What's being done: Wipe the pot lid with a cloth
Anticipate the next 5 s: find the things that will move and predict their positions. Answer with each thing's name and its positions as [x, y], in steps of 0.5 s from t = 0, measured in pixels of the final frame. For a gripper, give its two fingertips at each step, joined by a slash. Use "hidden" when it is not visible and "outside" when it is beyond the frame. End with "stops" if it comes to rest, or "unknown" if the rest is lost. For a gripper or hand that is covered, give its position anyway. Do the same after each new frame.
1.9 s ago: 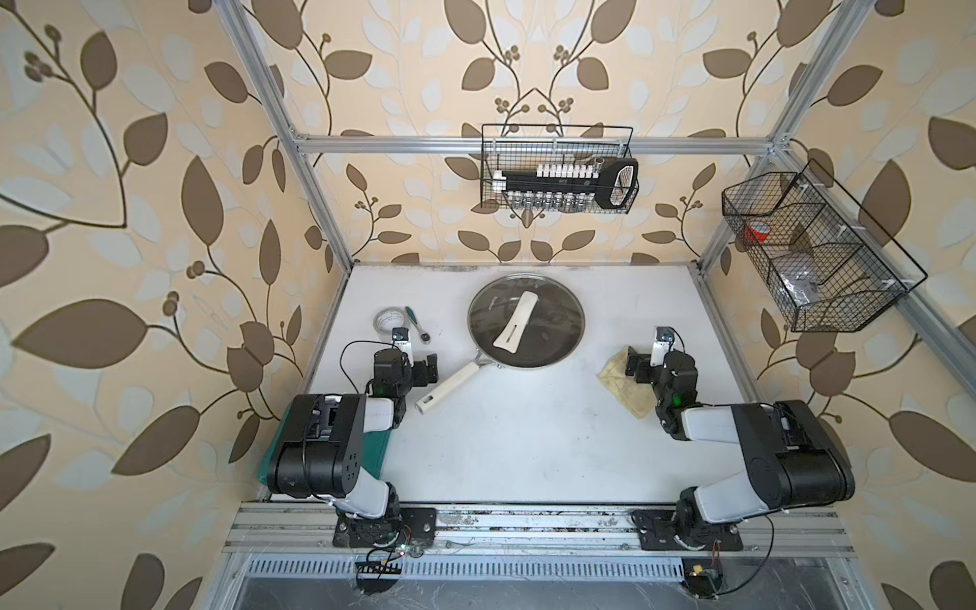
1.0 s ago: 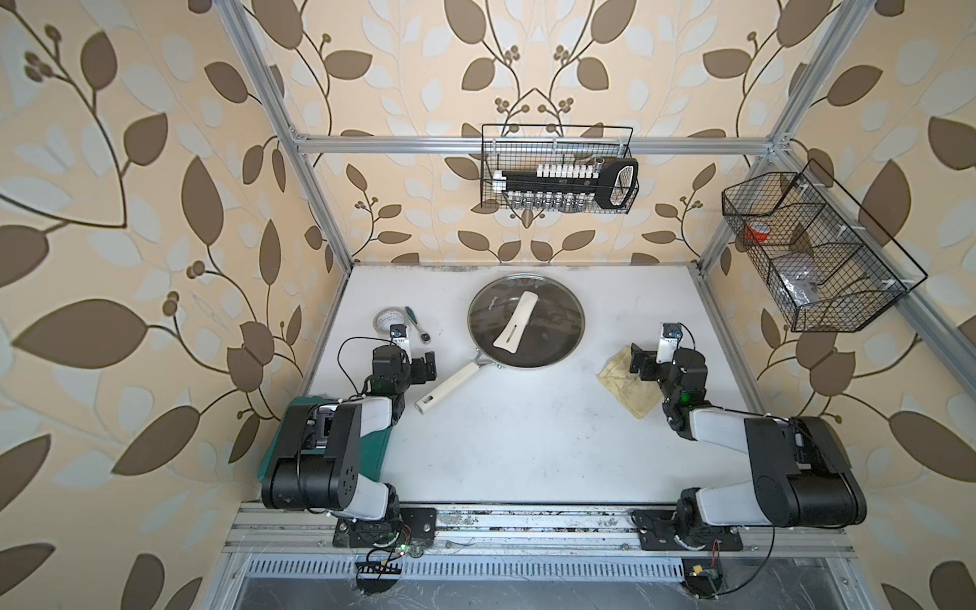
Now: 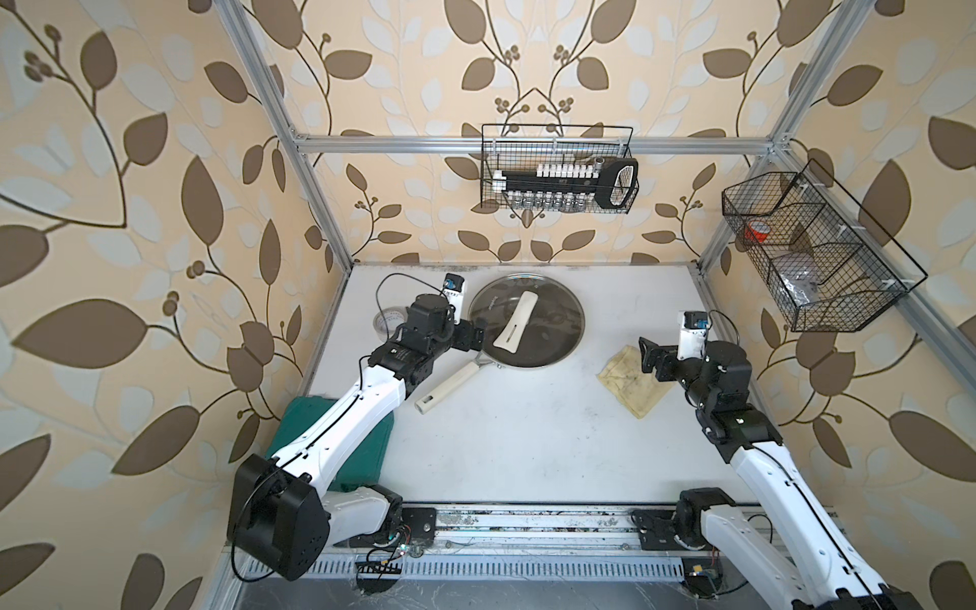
glass pot lid with cream handle: [526, 319] [526, 319] [526, 319] [526, 319] [526, 319] [527, 320] [525, 317] [513, 306] [506, 291] [505, 281] [506, 281]
robot's left gripper: [449, 313]/[487, 323] [502, 313]/[537, 327] [502, 310]/[535, 322] [510, 319]/[530, 325] [512, 318]/[527, 324] [513, 318]/[527, 323] [514, 309]/[529, 314] [499, 305]/[514, 305] [486, 294]/[497, 286] stops
robot's right gripper: [640, 340]/[680, 338] [633, 360]/[671, 356] [635, 358]/[672, 361] [637, 353]/[674, 358] [637, 350]/[674, 356] [635, 343]/[671, 350] [634, 343]/[670, 350] [631, 344]/[665, 353] [623, 356]/[658, 368] [618, 370]/[653, 383] [619, 379]/[647, 389]

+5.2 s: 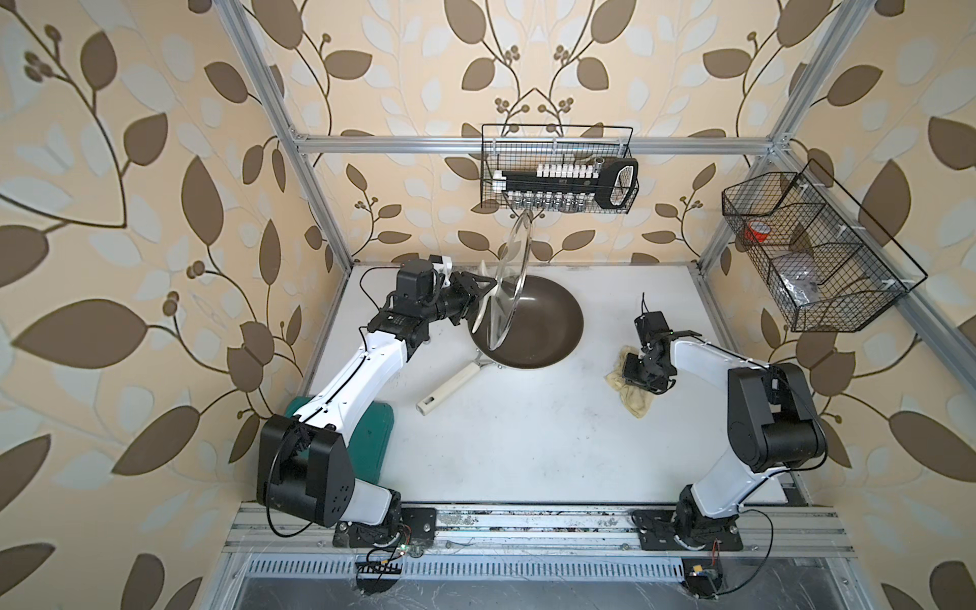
glass pot lid with cream handle: [506, 281] [509, 296] [518, 282] [546, 294] [555, 292] [564, 289] [564, 273] [561, 273] [572, 274] [578, 263] [578, 262]
yellow cloth: [634, 381] [634, 371] [602, 339] [551, 327] [571, 272] [593, 268] [573, 310] [561, 267] [590, 249] [588, 282] [576, 288]
robot's left gripper: [488, 293]/[494, 281] [490, 306]/[496, 293] [502, 298]/[506, 284] [529, 306]/[532, 291] [535, 302]/[537, 287] [546, 301]/[547, 285] [545, 287]/[546, 272] [544, 288]/[545, 272] [558, 289]/[560, 274] [561, 280]/[562, 264] [561, 277]/[561, 262]
robot's right gripper: [628, 383]/[639, 386] [636, 373]/[638, 374] [604, 342]/[605, 343] [548, 332]/[549, 331] [574, 274]/[575, 274] [595, 273]/[596, 274] [571, 322]/[572, 322] [559, 272]/[560, 271] [591, 246]/[593, 246] [585, 288]/[587, 288] [564, 303]/[565, 303]

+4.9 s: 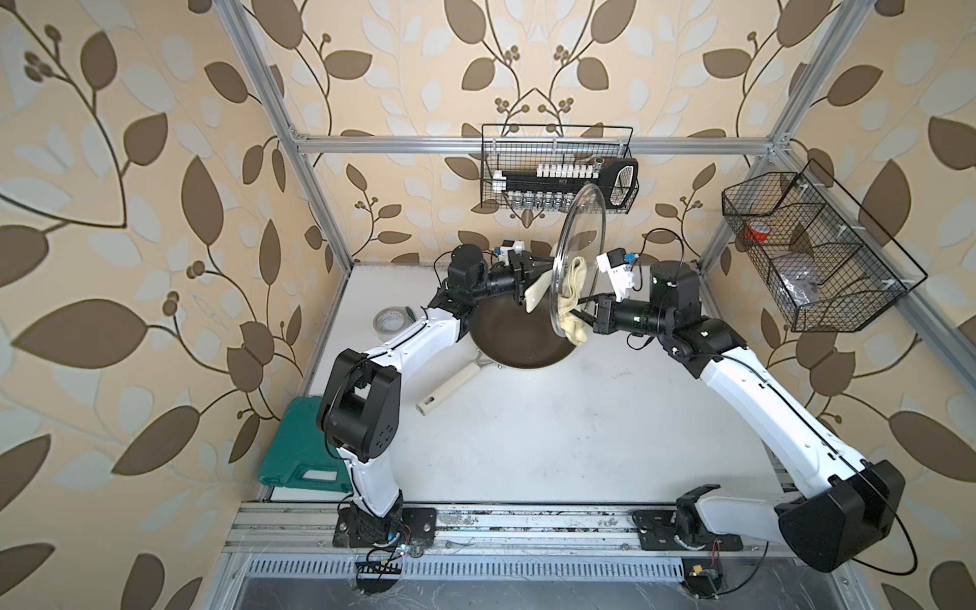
yellow cloth: [573, 302] [584, 250] [595, 263] [589, 291] [576, 276] [596, 235] [599, 276] [573, 300] [592, 236] [607, 260] [590, 276]
robot's right gripper: [568, 306]/[569, 305] [572, 252]/[573, 252] [598, 251]/[599, 252] [584, 302]/[586, 302] [564, 285]/[565, 285] [588, 230]/[590, 229] [594, 280]/[596, 281] [565, 306]/[566, 305] [584, 238]/[586, 238] [610, 251]/[611, 252] [577, 288]/[578, 288]

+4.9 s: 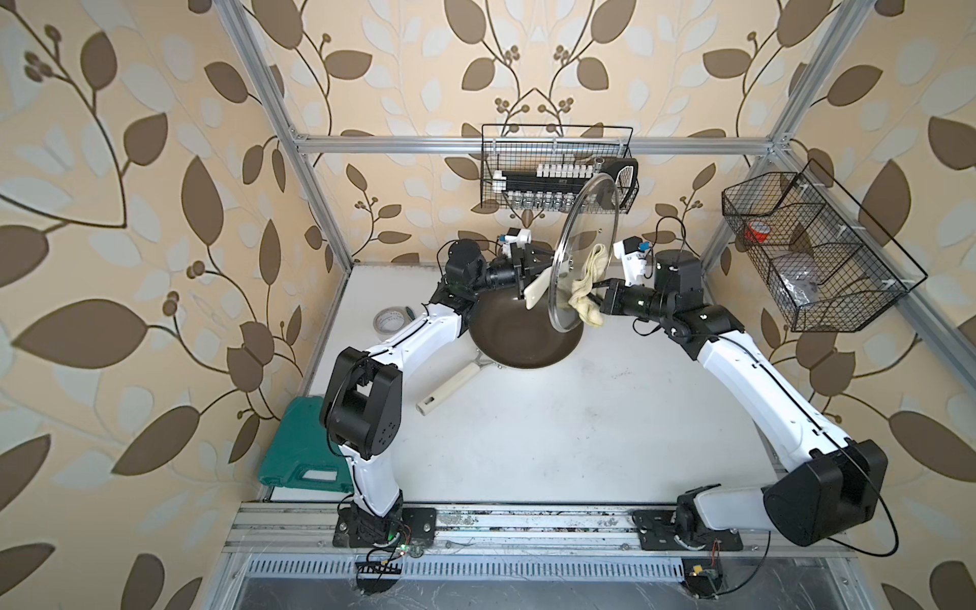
glass pot lid with cream handle: [583, 253] [583, 250] [583, 253] [580, 259] [582, 266] [580, 264] [571, 276] [546, 297] [551, 317] [540, 308] [537, 303]
yellow cloth: [589, 285] [593, 239] [593, 279] [576, 281] [606, 235] [583, 283] [586, 285] [622, 276] [602, 283] [590, 305] [568, 328]
robot's left gripper: [566, 270]/[566, 255] [566, 267]/[565, 253] [565, 270]/[565, 255] [561, 275]/[563, 261] [560, 283]/[563, 270] [558, 278]/[561, 265] [549, 287]/[555, 276] [521, 296]/[535, 296] [527, 311]/[542, 323] [524, 299]/[539, 312] [521, 293]/[538, 304]
robot's right gripper: [585, 289]/[586, 289] [588, 242]/[590, 242] [590, 282]/[592, 283] [568, 285]/[569, 284] [599, 231]/[601, 231] [582, 292]/[583, 292] [576, 285]/[578, 285] [622, 279]/[624, 279] [597, 286]/[599, 285] [591, 310]/[593, 310] [554, 341]/[556, 340]

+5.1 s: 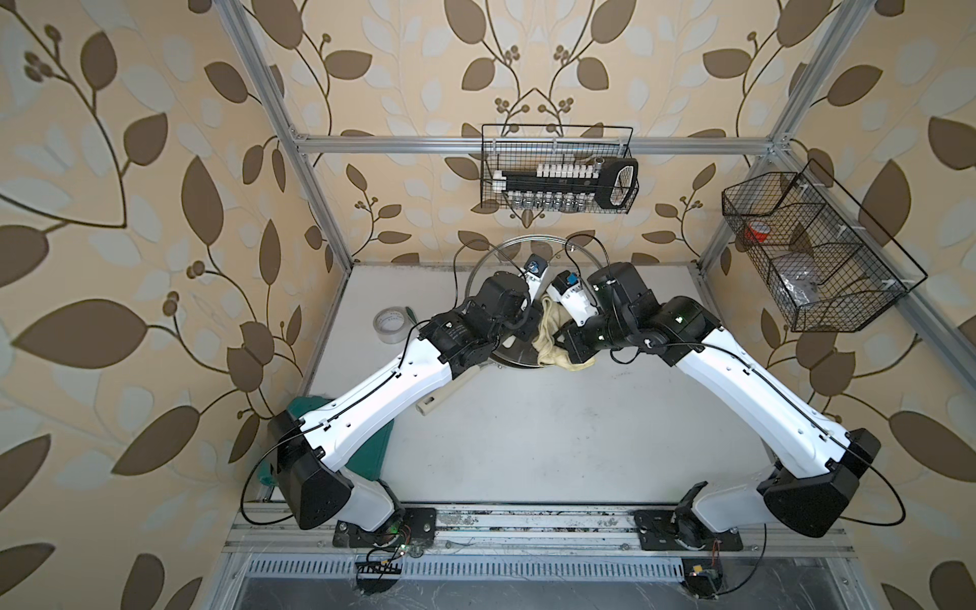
glass pot lid with cream handle: [537, 302] [561, 328] [557, 339] [562, 340] [569, 332] [562, 305] [568, 307] [578, 328] [573, 339] [580, 334] [575, 311]
yellow cloth: [561, 334] [613, 300] [566, 281] [549, 288] [607, 298] [605, 333] [620, 322] [624, 291] [549, 285] [592, 273] [617, 308]
robot's left gripper: [521, 294]/[538, 304] [544, 316]/[553, 335] [549, 328]/[549, 348] [552, 330]/[551, 350] [557, 321]/[563, 340] [547, 296]/[562, 309] [549, 295]/[564, 308] [568, 318]/[573, 338] [568, 330]/[568, 350] [570, 324]/[573, 343] [557, 300]/[570, 315]
robot's right gripper: [553, 340]/[555, 339] [609, 307]/[611, 306] [563, 286]/[565, 285] [541, 288]/[542, 288] [613, 301]/[615, 301] [587, 349]/[589, 348] [604, 333]/[606, 332] [623, 296]/[625, 296] [546, 290]/[548, 290] [591, 277]/[593, 277] [628, 314]/[630, 314]

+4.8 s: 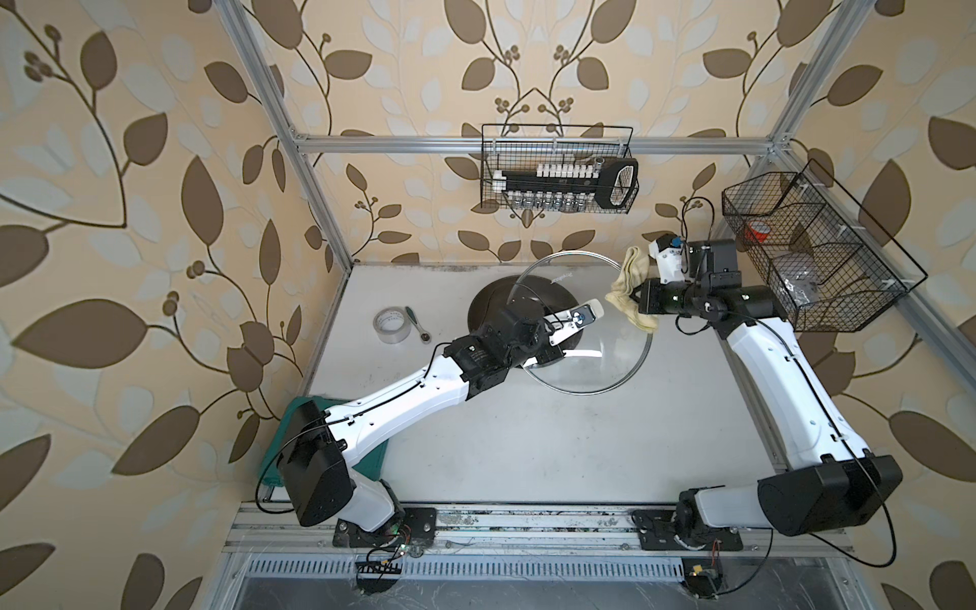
glass pot lid with cream handle: [580, 322] [567, 294] [567, 296] [575, 320] [582, 339] [579, 332] [558, 306] [558, 301] [583, 321] [583, 342] [584, 339]
yellow cloth: [631, 291] [596, 332] [616, 323] [595, 303] [580, 285] [595, 287] [617, 323] [603, 329] [630, 304] [581, 287] [586, 278]
robot's left gripper: [564, 311]/[573, 329] [551, 287]/[567, 299] [551, 289]/[567, 301] [571, 314]/[579, 333] [574, 327]/[576, 347] [570, 319]/[577, 338] [543, 295]/[560, 306] [545, 293]/[562, 301] [570, 311]/[581, 328] [577, 330]/[578, 350] [576, 326]/[579, 346]
robot's right gripper: [630, 294]/[632, 294] [592, 339]/[594, 339] [614, 329]/[616, 329] [632, 298]/[634, 298] [560, 296]/[562, 295] [606, 288]/[608, 288] [615, 328]/[617, 328] [588, 342]/[590, 341] [640, 311]/[642, 312] [580, 291]/[582, 290] [586, 281]/[588, 281]

